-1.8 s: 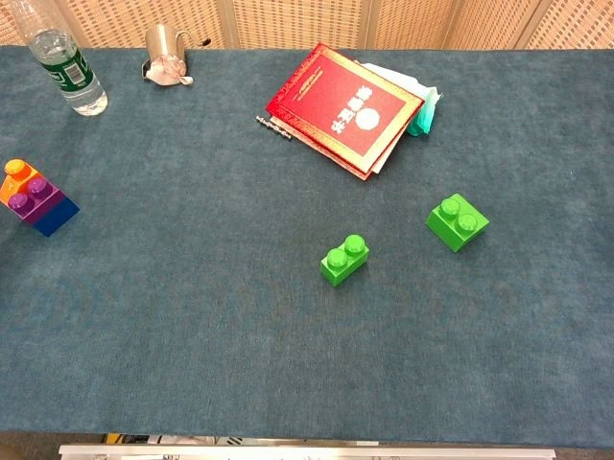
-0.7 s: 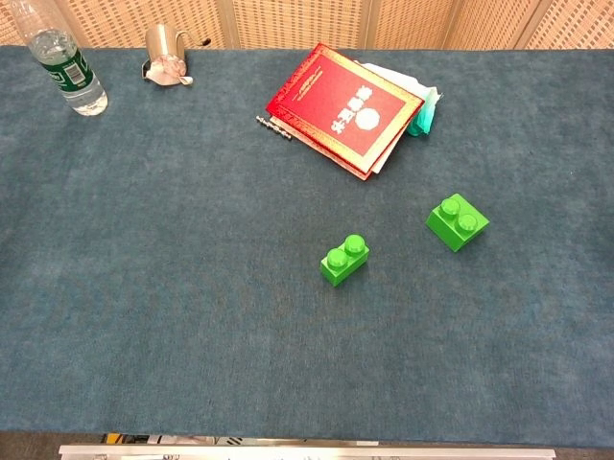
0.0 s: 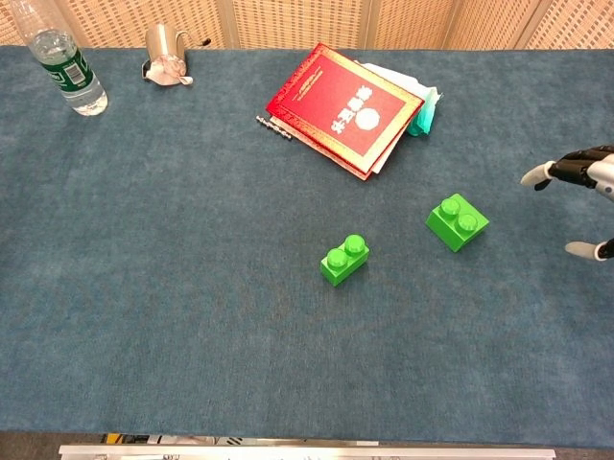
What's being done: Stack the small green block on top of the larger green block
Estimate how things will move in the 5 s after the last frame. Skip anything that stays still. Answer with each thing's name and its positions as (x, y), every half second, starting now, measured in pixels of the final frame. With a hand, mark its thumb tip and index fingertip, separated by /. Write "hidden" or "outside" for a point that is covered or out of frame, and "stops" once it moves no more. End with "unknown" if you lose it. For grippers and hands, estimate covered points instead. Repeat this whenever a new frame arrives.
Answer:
small green block: (344, 260) (344, 260) (344, 260) (344, 260) (344, 260) (344, 260) (344, 260) (344, 260) (344, 260) (346, 257) (380, 218)
larger green block: (457, 222) (457, 222) (457, 222) (455, 222) (444, 215) (426, 207) stops
silver robot hand: (567, 247)/(522, 182) (542, 278)/(487, 213) (546, 282)/(491, 213) (537, 279)/(482, 208) (501, 258)/(450, 190) (472, 234)/(423, 164) (442, 241)/(383, 168) (393, 265)/(323, 205) (365, 272)/(310, 236) (361, 263)/(329, 241) (394, 226)/(372, 206)

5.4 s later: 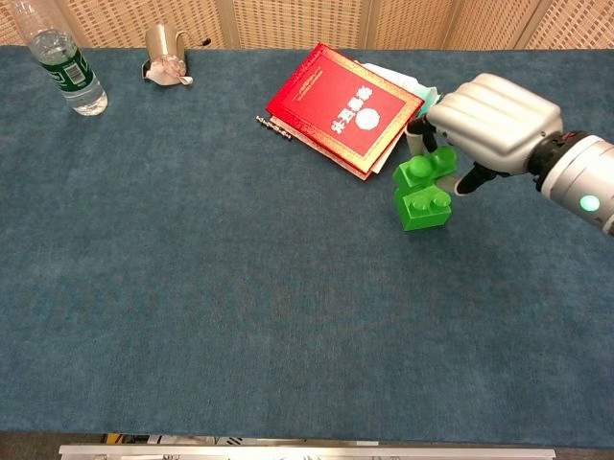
small green block: (425, 170) (449, 179) (445, 188) (442, 193) (441, 194) (440, 195) (438, 197) (435, 199) stops
silver robot hand: (438, 182)/(418, 157) (460, 192)/(443, 166) (455, 200)/(440, 172) (452, 204)/(438, 177) (450, 204)/(437, 178) (448, 206)/(435, 179) (446, 208)/(433, 181) (447, 211)/(425, 170) (472, 207)/(427, 127) (557, 154)/(534, 89) outside

